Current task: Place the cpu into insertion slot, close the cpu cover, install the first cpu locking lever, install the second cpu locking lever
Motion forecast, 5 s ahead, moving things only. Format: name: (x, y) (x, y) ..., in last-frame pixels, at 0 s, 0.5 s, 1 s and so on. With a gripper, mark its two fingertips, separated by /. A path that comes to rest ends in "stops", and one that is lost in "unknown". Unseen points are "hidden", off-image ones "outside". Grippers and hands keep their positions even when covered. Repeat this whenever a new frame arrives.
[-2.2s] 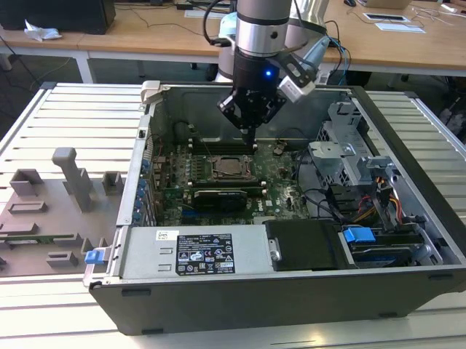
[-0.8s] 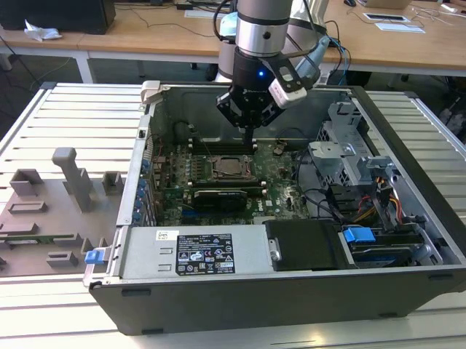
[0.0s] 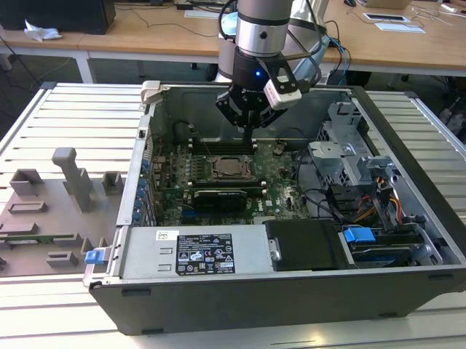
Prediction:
gripper: (247, 143)/(247, 143) (247, 143)/(247, 143) (242, 142)/(241, 141) (235, 138)/(234, 138) (226, 138)/(226, 138) (217, 138)/(216, 138) (211, 138)/(210, 138) (207, 139)/(206, 139) (202, 139)/(202, 139) (194, 138)/(193, 138) (192, 136)/(192, 136)

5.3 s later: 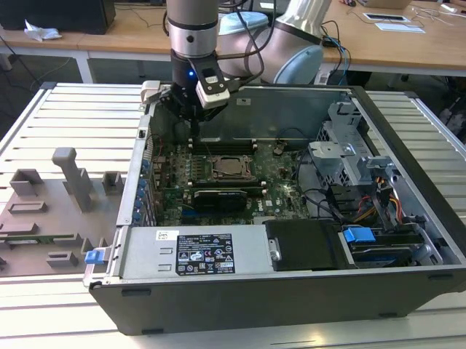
metal CPU locking lever: (208, 148) (210, 147) (212, 146) (213, 146) (218, 147) (222, 148) stops
gripper: (194, 135)/(194, 135) (201, 135)/(201, 135) (208, 135)/(207, 135) (211, 135)/(211, 135) (214, 135)/(214, 135) (214, 135)/(214, 135) (214, 135)/(214, 135) (210, 137)/(210, 137) (210, 139)/(210, 139) stops

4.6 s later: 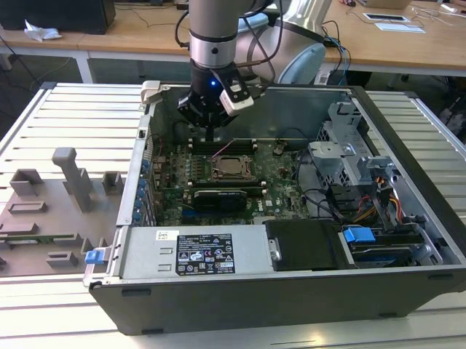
gripper: (210, 141)/(210, 141) (210, 142)/(210, 142) (212, 143)/(212, 143) (214, 144)/(214, 144) (218, 146)/(218, 146) (221, 147)/(221, 147) (227, 148)/(227, 148) (232, 149)/(231, 149) (236, 150)/(236, 150) stops

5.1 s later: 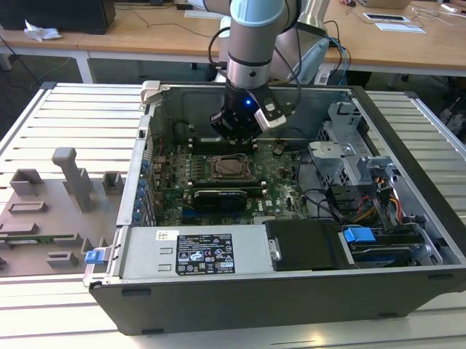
gripper: (238, 152)/(237, 152) (238, 153)/(237, 153) (238, 153)/(238, 153) (239, 150)/(238, 150) (239, 142)/(239, 142) (240, 133)/(240, 133) (236, 132)/(236, 132) (228, 136)/(227, 136) (227, 141)/(227, 141) (231, 144)/(231, 144) (236, 148)/(236, 148)

